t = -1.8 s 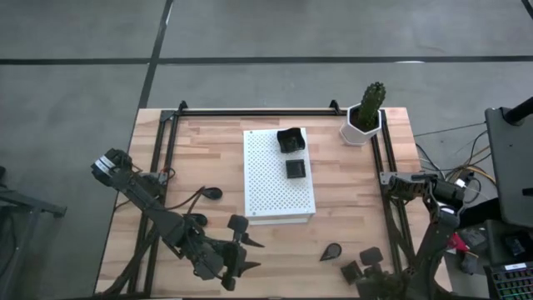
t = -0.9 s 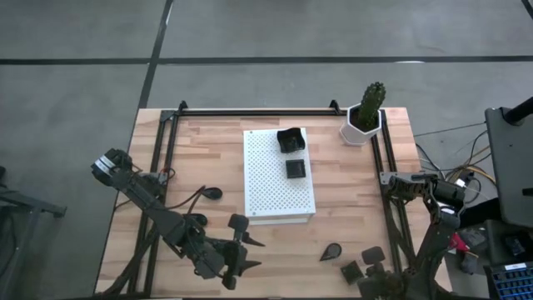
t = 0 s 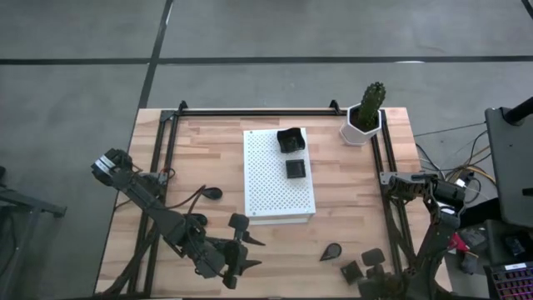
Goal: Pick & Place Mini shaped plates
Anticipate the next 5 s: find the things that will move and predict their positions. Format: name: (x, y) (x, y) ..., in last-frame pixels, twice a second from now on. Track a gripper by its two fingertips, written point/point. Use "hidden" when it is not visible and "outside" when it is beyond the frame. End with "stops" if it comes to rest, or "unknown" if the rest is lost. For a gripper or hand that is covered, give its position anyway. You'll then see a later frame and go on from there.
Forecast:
black square mini plate: (352, 272) (352, 272) (352, 271) (352, 270) (352, 269) (352, 269) (350, 268) (343, 262) (321, 238) (303, 204) (292, 172)
robot's right gripper: (368, 280)/(367, 277) (361, 285)/(360, 282) (357, 286)/(355, 280) (357, 288)/(356, 283) (354, 282)/(352, 277) (352, 278)/(351, 274) (353, 276)/(353, 275) (349, 273)/(349, 273) (321, 247)/(321, 247) (306, 210)/(306, 210) (295, 180)/(295, 180)

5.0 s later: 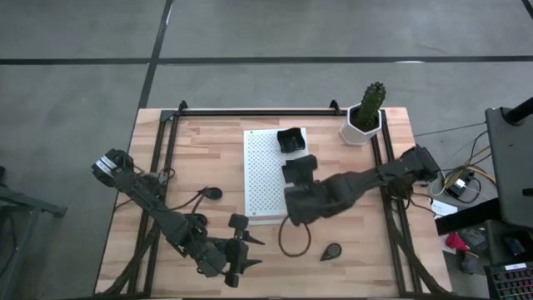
robot's right gripper: (295, 180)/(295, 180) (296, 177)/(296, 177) (296, 174)/(296, 173) (295, 170)/(295, 170) (295, 171)/(295, 168) (297, 178)/(297, 171) (305, 208)/(305, 202) (321, 246)/(320, 241) (334, 259)/(333, 255) (334, 265)/(333, 261) (335, 262)/(336, 259)

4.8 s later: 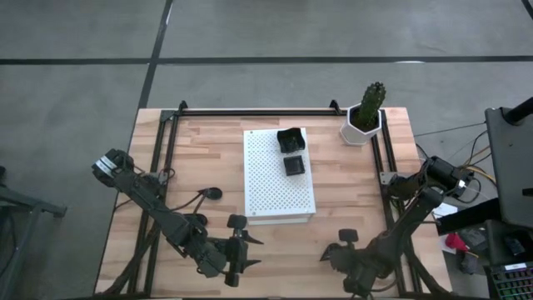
robot's right gripper: (336, 263)/(335, 259) (333, 266)/(334, 263) (336, 265)/(337, 263) (331, 267)/(333, 266) (333, 263)/(335, 262) (336, 259)/(338, 259) (342, 249)/(344, 249) (339, 247)/(341, 246) (337, 248)/(339, 248) (338, 248)/(338, 248) (333, 250)/(333, 250)

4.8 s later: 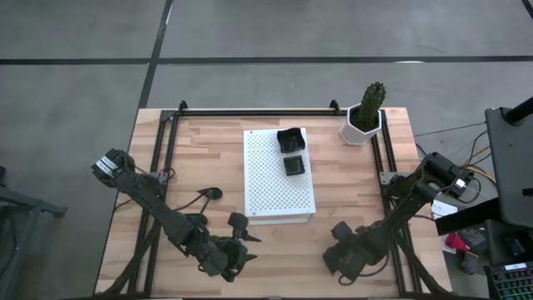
black teardrop mini plate: (332, 255) (325, 242) (317, 224) (308, 199) (301, 192) (296, 191) stops
robot's left gripper: (260, 241)/(256, 256) (261, 242)/(258, 256) (261, 243)/(257, 257) (261, 244)/(257, 258) (261, 236)/(259, 250) (261, 234)/(260, 249) (261, 234)/(260, 249) (261, 234)/(259, 249) (261, 234)/(259, 249) (250, 227)/(250, 242) (232, 229)/(233, 243)
robot's right gripper: (337, 249)/(337, 249) (328, 243)/(328, 243) (314, 218)/(314, 218) (303, 191)/(303, 191) (292, 186)/(292, 186) (290, 191)/(290, 191) (287, 188)/(287, 188) (288, 187)/(288, 187) (288, 188)/(285, 184) (290, 197)/(287, 192) (298, 227)/(296, 224)

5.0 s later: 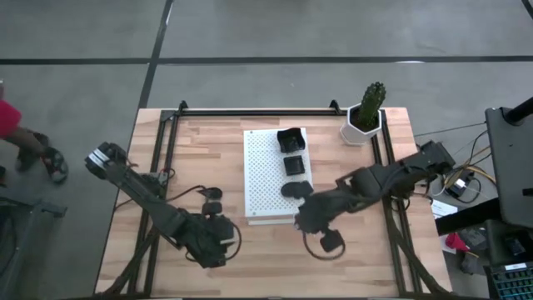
black teardrop mini plate: (197, 220) (197, 220) (197, 220) (197, 220) (200, 220) (209, 218) (235, 215) (258, 208) (268, 199) (270, 196) (272, 194)
robot's left gripper: (232, 229)/(233, 243) (219, 234)/(216, 247) (213, 234)/(211, 244) (213, 235)/(212, 243) (213, 242)/(213, 244) (224, 248)/(224, 248) (259, 240)/(259, 240) (256, 203)/(256, 203) (266, 193)/(266, 193) stops
robot's right gripper: (298, 227)/(296, 224) (299, 247)/(298, 245) (302, 253)/(300, 250) (301, 254)/(299, 251) (301, 254)/(300, 251) (299, 256)/(297, 253) (295, 261)/(295, 258) (283, 218)/(284, 215) (278, 210)/(279, 206) (277, 202)/(280, 196) (276, 198)/(278, 195)

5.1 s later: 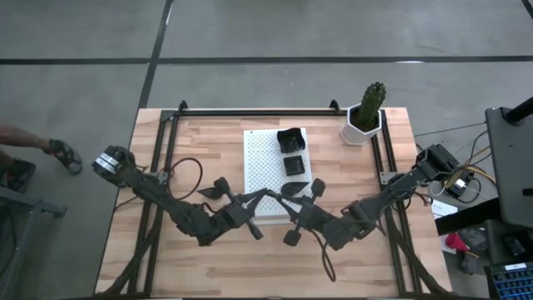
black teardrop mini plate: (272, 194) (278, 196) (280, 198) (283, 195) (288, 192) stops
robot's left gripper: (267, 189)/(267, 189) (271, 196)/(272, 197) (273, 199)/(278, 211) (273, 198)/(277, 210) (269, 199)/(274, 211) (266, 212)/(269, 224) (259, 222)/(259, 235) (254, 219)/(255, 231) stops
robot's right gripper: (277, 197)/(278, 195) (282, 190)/(282, 190) (284, 189)/(284, 189) (287, 185)/(287, 185) (292, 185)/(292, 185) (299, 183)/(299, 183) (292, 182)/(292, 182) (288, 178)/(288, 178) (289, 179)/(289, 179) (296, 179)/(296, 179) (296, 172)/(296, 172)

